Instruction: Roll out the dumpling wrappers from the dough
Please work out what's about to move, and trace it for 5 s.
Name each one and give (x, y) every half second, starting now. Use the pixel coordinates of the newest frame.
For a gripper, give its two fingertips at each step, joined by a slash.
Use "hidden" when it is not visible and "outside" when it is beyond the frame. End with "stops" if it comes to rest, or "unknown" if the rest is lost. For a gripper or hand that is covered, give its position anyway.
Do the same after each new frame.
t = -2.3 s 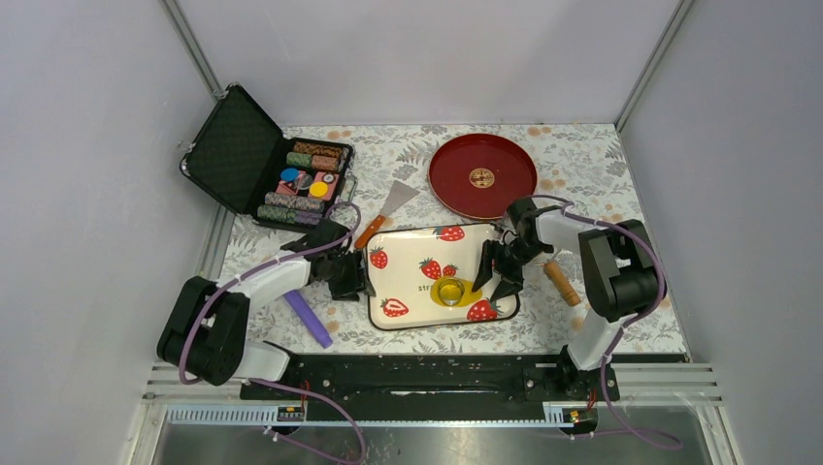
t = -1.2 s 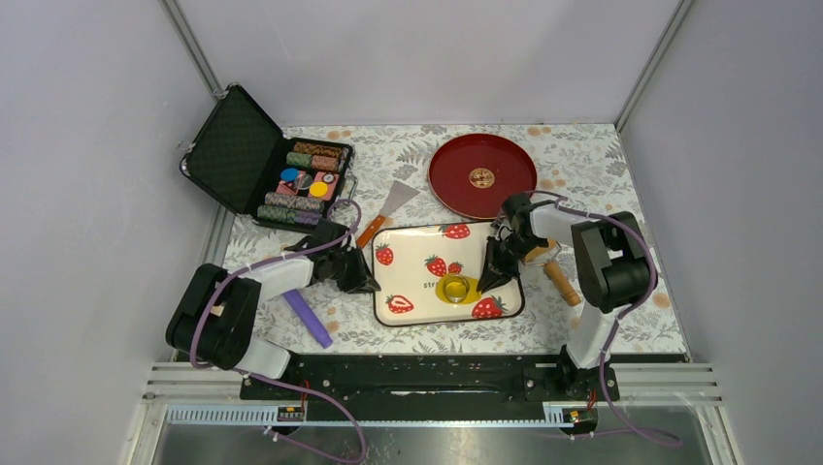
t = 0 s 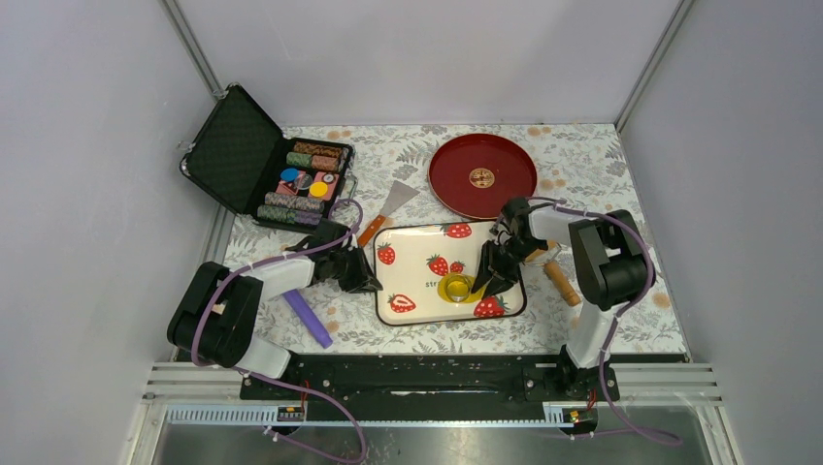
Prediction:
yellow dough scrap strip: (463, 289) (462, 289) (464, 285) (464, 282) (466, 280) (466, 280) (462, 278) (455, 277) (448, 277) (442, 282) (440, 287)
robot's right gripper: (473, 292)/(482, 297) (478, 295)/(479, 295) (484, 283)/(485, 283) (487, 274)/(488, 274) (479, 262)/(492, 266) (472, 267)/(488, 274) (468, 262)/(476, 267) (459, 259)/(465, 263) (442, 259)/(447, 261) (428, 273)/(433, 275) (424, 279)/(429, 280)

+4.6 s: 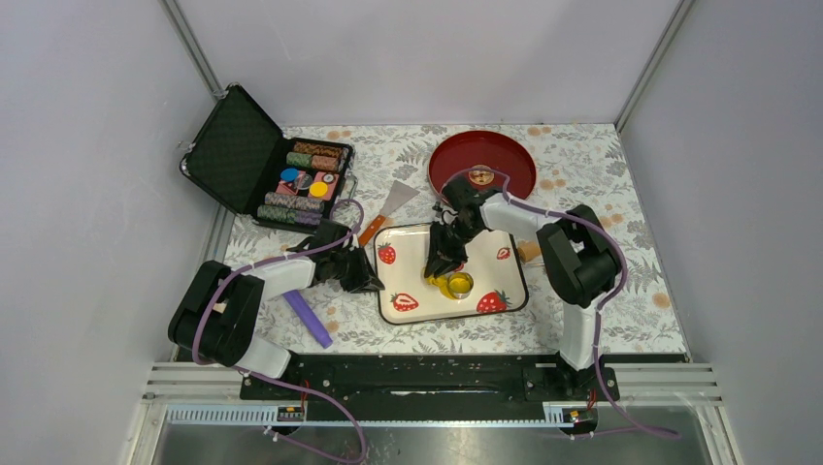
yellow dough scrap strip: (440, 284) (440, 288) (446, 274) (452, 259) (465, 239) (484, 239) (493, 247) (496, 250) (498, 252) stops
robot's right gripper: (426, 276)/(431, 277) (426, 279)/(431, 281) (436, 280)/(442, 281) (444, 257)/(451, 259) (460, 214)/(466, 217) (480, 216)/(487, 220) (484, 239)/(499, 245) (482, 243)/(510, 249) (489, 238)/(522, 241) (473, 199)/(500, 203) (482, 200)/(488, 202)

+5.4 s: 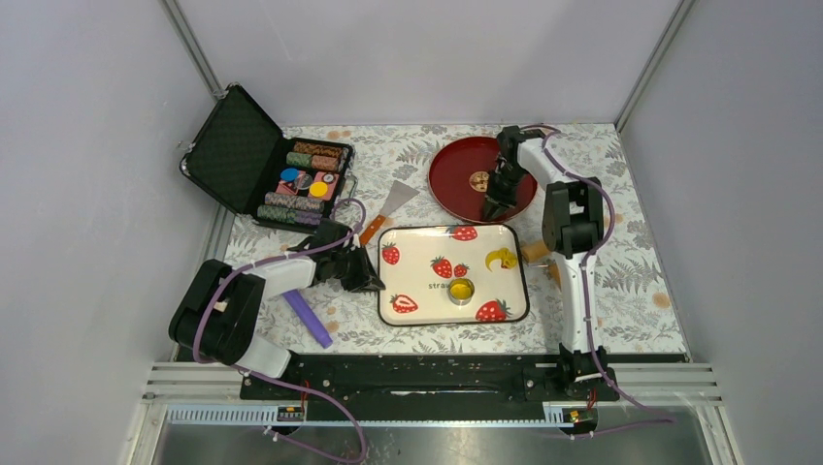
strawberry-print tray: (453, 275) (461, 294) (463, 307) stops
round red plate: (482, 180) (484, 196) (485, 207) stops
metal ring cutter: (460, 290) (469, 311) (471, 325) (472, 324) (474, 324) (474, 323) (475, 319) (473, 305) (444, 261) (423, 236) (424, 236)
yellow dough disc: (460, 292) (469, 312) (471, 326) stops
yellow dough scrap strip: (500, 258) (511, 279) (514, 291) stops
robot's left gripper: (381, 288)/(384, 288) (390, 309)/(392, 309) (388, 317)/(390, 316) stops
robot's right gripper: (483, 221)/(487, 222) (481, 245)/(485, 247) (483, 224)/(500, 229) (486, 309)/(504, 311) (480, 316)/(492, 318) (485, 322)/(487, 322) (490, 321)/(490, 321) (487, 308)/(487, 308) (457, 262)/(457, 262) (434, 235)/(434, 235) (428, 240)/(444, 241)

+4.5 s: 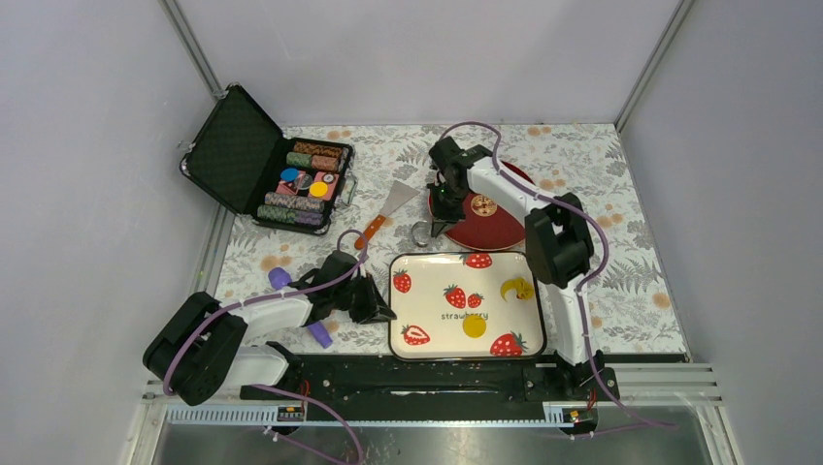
metal scraper with orange handle: (387, 212) (387, 212) (387, 212) (387, 212) (387, 212) (387, 212) (387, 212) (387, 212) (378, 239) (369, 266) (369, 265)
robot's left gripper: (393, 317)/(394, 316) (392, 317)/(394, 316) (387, 317)/(391, 315) (387, 317)/(391, 315) (385, 316)/(393, 313) (366, 272)/(388, 266) (358, 222)/(386, 224) (354, 240)/(377, 243) (360, 248)/(366, 248) (354, 297)/(369, 298) (356, 286)/(373, 287)
robot's right gripper: (434, 235)/(434, 235) (427, 240)/(444, 241) (430, 235)/(456, 237) (413, 244)/(437, 250) (410, 243)/(435, 249) (453, 272)/(484, 277) (477, 291)/(507, 299) (475, 295)/(505, 303) (475, 295)/(504, 303) (475, 296)/(505, 304) (477, 301)/(508, 310)

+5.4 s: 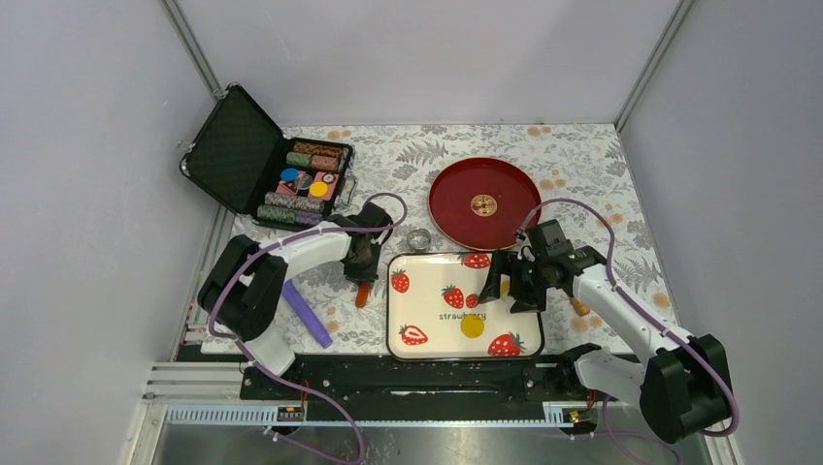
metal scraper with orange handle: (369, 265) (365, 253) (370, 245) (381, 270) (393, 295) (405, 313) (407, 320) (410, 327) stops
robot's left gripper: (363, 284)/(368, 284) (359, 271)/(366, 271) (354, 269)/(362, 270) (375, 288)/(381, 294) (378, 306)/(381, 314) (378, 314)/(380, 321) (379, 318)/(380, 326) (381, 325)/(382, 333) stops
robot's right gripper: (480, 299)/(510, 308) (483, 295)/(513, 306) (499, 283)/(531, 296) (520, 282)/(550, 302) (519, 281)/(547, 302) (516, 281)/(543, 302) (515, 282)/(542, 303) stops

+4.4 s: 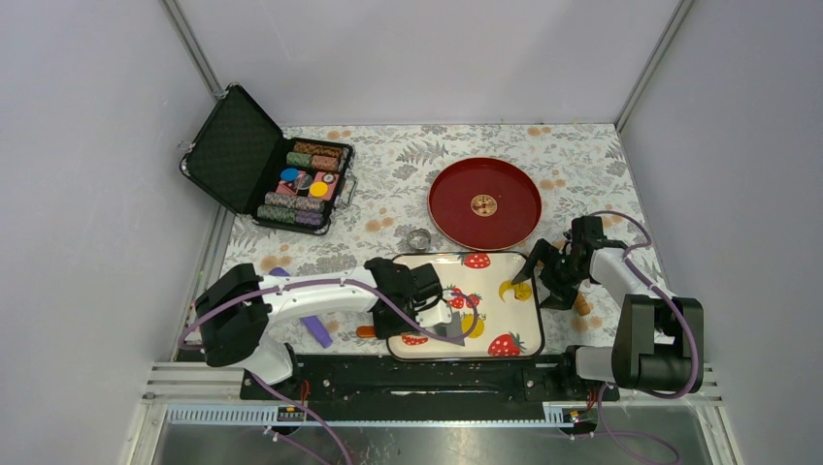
metal scraper with orange handle: (414, 330) (414, 330) (415, 329) (413, 326) (411, 323) (412, 325) (414, 327) (415, 327) (418, 326) (423, 323) (429, 322)

